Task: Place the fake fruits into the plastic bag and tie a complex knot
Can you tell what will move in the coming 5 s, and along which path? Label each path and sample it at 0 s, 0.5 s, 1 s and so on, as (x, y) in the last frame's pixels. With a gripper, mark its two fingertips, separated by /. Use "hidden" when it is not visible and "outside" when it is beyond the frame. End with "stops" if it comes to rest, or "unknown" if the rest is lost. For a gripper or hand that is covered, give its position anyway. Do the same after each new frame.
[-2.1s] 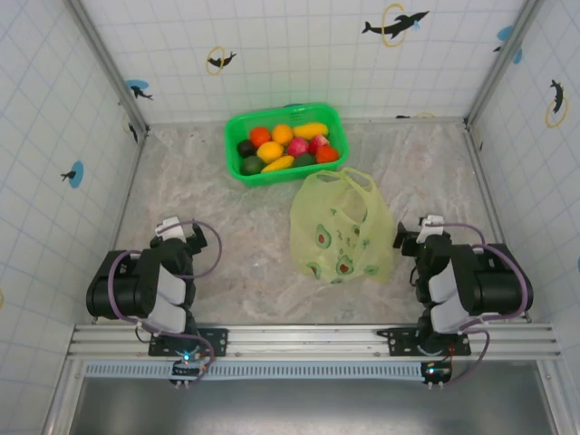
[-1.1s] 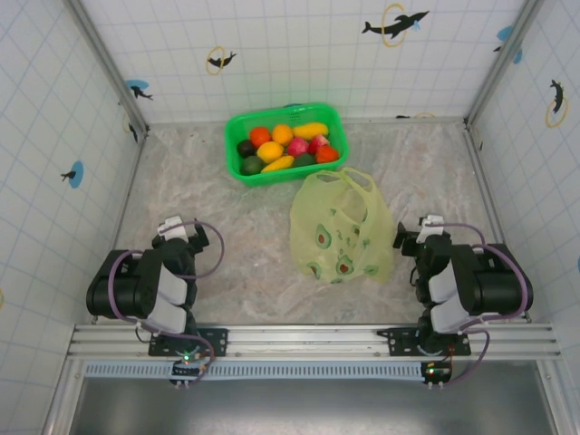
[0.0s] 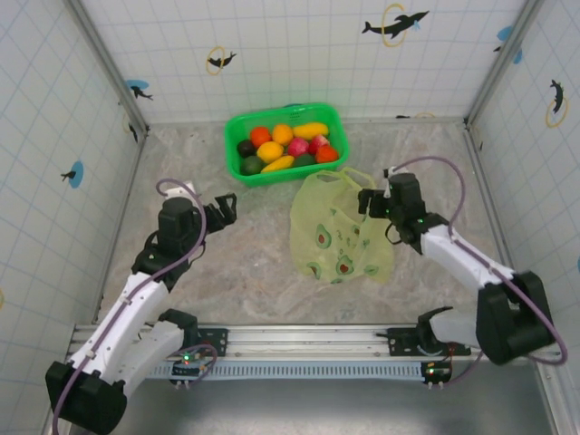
yellow-green plastic bag with avocado print: (342, 230) (343, 230) (350, 215) (357, 200) (369, 190) (379, 196) (364, 200) (334, 197) (327, 196) (325, 196) (320, 202)
robot's left gripper: (206, 207)/(233, 196) (206, 224)/(234, 218) (205, 223)/(232, 217) (223, 186)/(248, 178) (251, 171)/(271, 163) (256, 183)/(274, 175) (255, 161)/(275, 153) (267, 155)/(287, 146) (266, 162)/(277, 155) (263, 136)/(263, 136) (283, 210)/(283, 210)
robot's right gripper: (360, 193)/(391, 195) (356, 200)/(379, 199) (369, 176)/(370, 176) (366, 142)/(366, 142) (366, 128)/(366, 128) (413, 147)/(413, 147) (392, 130)/(392, 130) (339, 156)/(339, 156) (326, 177)/(326, 176) (349, 152)/(349, 152) (359, 199)/(376, 189)

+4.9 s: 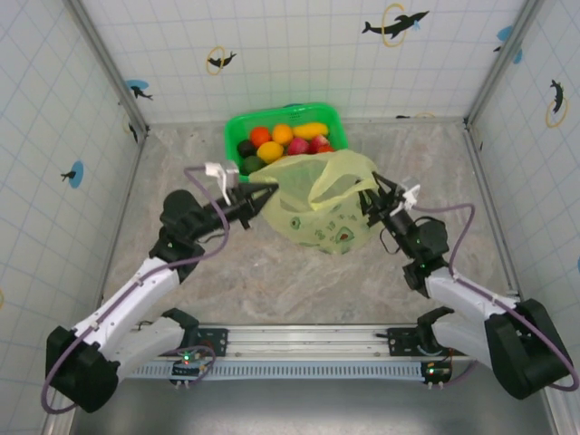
yellow-green plastic bag with avocado print: (318, 199) (330, 213) (320, 212) (313, 209) (303, 204) (298, 212) (297, 229) (298, 238) (303, 240) (306, 234) (307, 227)
robot's left gripper: (276, 184)/(276, 184) (285, 229)/(285, 229) (281, 231)/(281, 231) (260, 209)/(260, 209) (251, 201)/(251, 201) (263, 212)/(263, 212) (269, 218)/(269, 218) (268, 220)/(268, 220) (269, 219)/(269, 219) (267, 223)/(267, 223) (266, 225)/(276, 237)
robot's right gripper: (359, 180)/(372, 173) (361, 211)/(379, 199) (355, 221)/(371, 216) (341, 222)/(359, 216) (349, 205)/(361, 201) (321, 210)/(339, 196) (290, 228)/(313, 198) (278, 245)/(299, 218) (265, 244)/(288, 219) (292, 228)/(297, 224) (298, 224)/(298, 224)

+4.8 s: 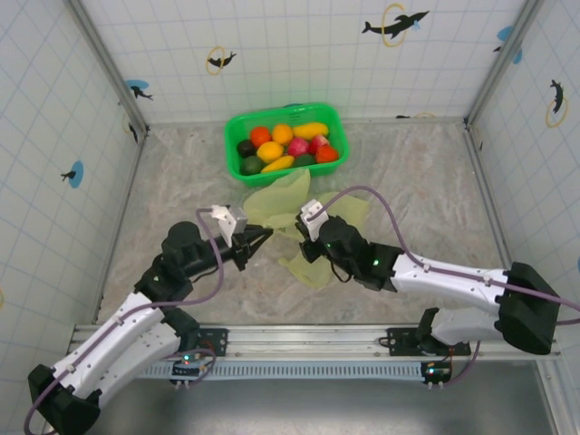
yellow-green plastic bag with avocado print: (306, 227) (308, 228) (309, 229) (316, 228) (312, 218) (306, 210) (299, 205) (294, 203) stops
robot's left gripper: (269, 229)/(271, 231) (260, 219)/(277, 230) (247, 218)/(266, 215) (237, 218)/(256, 224) (255, 242)/(272, 240) (255, 239)/(270, 250) (259, 235)/(273, 259) (259, 229)/(274, 253) (273, 228)/(285, 253) (282, 229)/(298, 259) (283, 224)/(298, 243)
robot's right gripper: (297, 224)/(297, 224) (299, 225)/(299, 225) (303, 227)/(303, 227) (311, 219)/(311, 219) (314, 205)/(314, 205) (313, 183)/(313, 183) (306, 173)/(306, 173) (302, 171)/(302, 171) stops

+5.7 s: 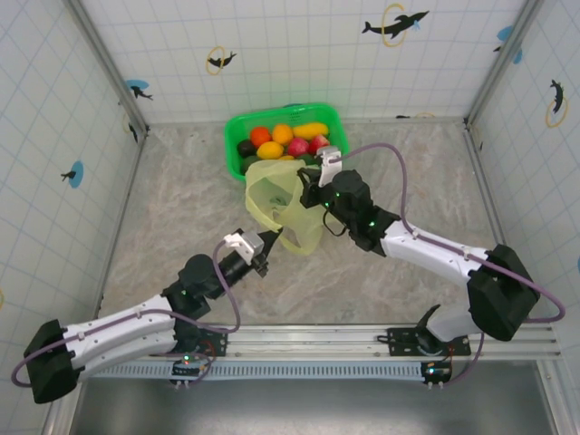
yellow-green plastic bag with avocado print: (290, 203) (287, 204) (295, 188) (288, 218) (284, 225) (282, 232) (273, 234) (274, 225) (279, 209) (283, 192) (282, 181)
green plastic basket of fake fruit: (286, 144) (286, 144) (286, 144) (286, 144) (286, 144) (320, 147) (382, 156) (396, 159) stops
red-orange round fake fruit: (260, 137) (260, 137) (260, 137) (260, 137) (260, 137) (294, 138) (355, 146) (368, 148) stops
yellow-orange fake orange: (282, 134) (282, 134) (282, 134) (282, 134) (282, 134) (316, 137) (376, 146) (389, 149) stops
robot's left gripper: (281, 228)/(281, 228) (261, 230)/(261, 230) (255, 232)/(255, 232) (252, 229)/(252, 229) (248, 226)/(248, 226) (240, 222)/(240, 222) (219, 216)/(219, 216) (228, 203)/(228, 203) (252, 198)/(252, 198) (256, 190)/(256, 190) (275, 219)/(275, 219)
robot's right gripper: (300, 170)/(300, 170) (291, 172)/(306, 163) (299, 152)/(312, 148) (282, 173)/(289, 159) (331, 133)/(353, 136) (367, 152)/(378, 154) (438, 171)/(457, 180) (333, 174)/(335, 173) (280, 234)/(283, 229) (267, 229)/(270, 225) (311, 156)/(315, 154)

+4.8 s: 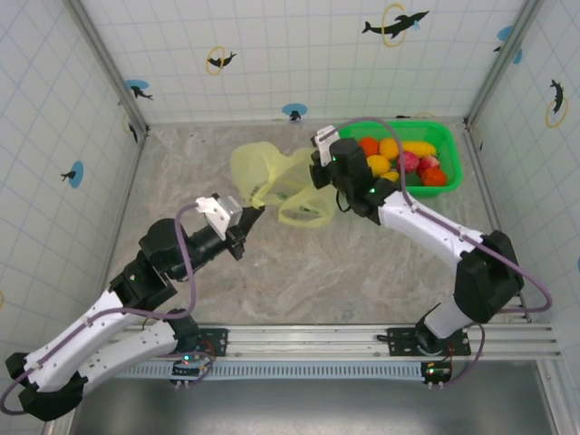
yellow-green plastic bag with avocado print: (286, 181) (277, 181) (267, 180) (264, 179) (272, 179) (279, 179) (282, 181) (280, 184) (278, 182) (276, 178) (273, 174)
green plastic basket of fake fruit: (396, 159) (396, 159) (396, 159) (397, 165) (399, 181) (401, 198) stops
red-orange round fake fruit: (368, 148) (368, 148) (368, 148) (368, 155) (367, 173) (366, 190) (366, 191) (369, 187) (352, 181) (320, 175) (289, 170)
yellow-orange fake orange: (389, 149) (389, 149) (389, 149) (389, 155) (388, 170) (388, 185) (388, 185) (389, 187) (388, 188) (384, 188) (381, 188)
robot's left gripper: (263, 207)/(263, 207) (274, 218)/(274, 218) (274, 184)/(274, 184) (273, 172)/(274, 172) (267, 154)/(267, 154) (264, 145)/(264, 145) (265, 150)/(266, 150) (265, 151)/(265, 151) (265, 153)/(265, 153) (269, 158)/(269, 158) (279, 191)/(279, 192)
robot's right gripper: (311, 157)/(315, 155) (302, 170)/(312, 166) (336, 134)/(349, 133) (375, 168)/(375, 168) (380, 197)/(385, 197) (376, 212)/(394, 213) (356, 184)/(380, 184) (357, 191)/(376, 191) (349, 158)/(368, 158) (280, 208)/(292, 197) (276, 176)/(293, 170)

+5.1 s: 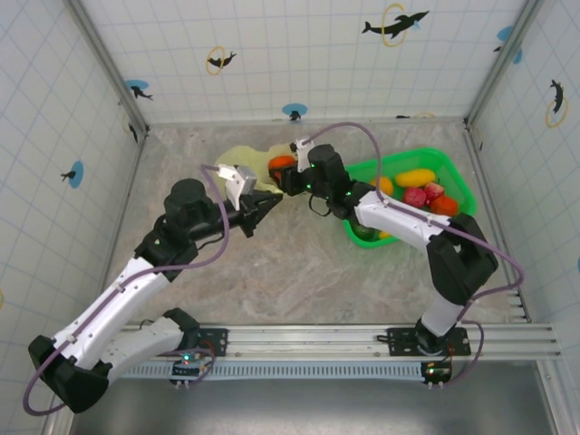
yellow-green plastic bag with avocado print: (273, 173) (263, 179) (265, 187) (268, 189) (272, 191) (272, 191) (272, 191) (272, 191) (267, 190) (264, 191) (261, 192)
red-orange round fake fruit: (283, 169) (269, 188) (267, 198) (266, 199) (266, 201) (266, 201) (266, 201) (266, 201) (266, 200) (263, 200) (261, 199)
yellow-orange fake orange: (381, 188) (381, 188) (381, 188) (381, 188) (381, 188) (381, 188) (382, 187) (379, 169) (306, 200) (284, 206) (263, 212)
robot's left gripper: (281, 196)/(281, 196) (275, 191)/(275, 191) (268, 210)/(268, 210) (269, 205)/(269, 205) (271, 194)/(271, 194) (273, 190)/(273, 190) (273, 192)/(274, 192) (273, 193)/(273, 193) (267, 191)/(267, 191) (263, 193)/(263, 193) (260, 196)/(260, 196)
robot's right gripper: (271, 171)/(288, 166) (263, 184)/(289, 179) (298, 174)/(324, 172) (285, 183)/(300, 179) (326, 154)/(336, 158) (367, 192)/(396, 196) (370, 187)/(392, 189) (367, 170)/(388, 172) (298, 206)/(314, 194) (267, 203)/(284, 193) (241, 198)/(264, 189)

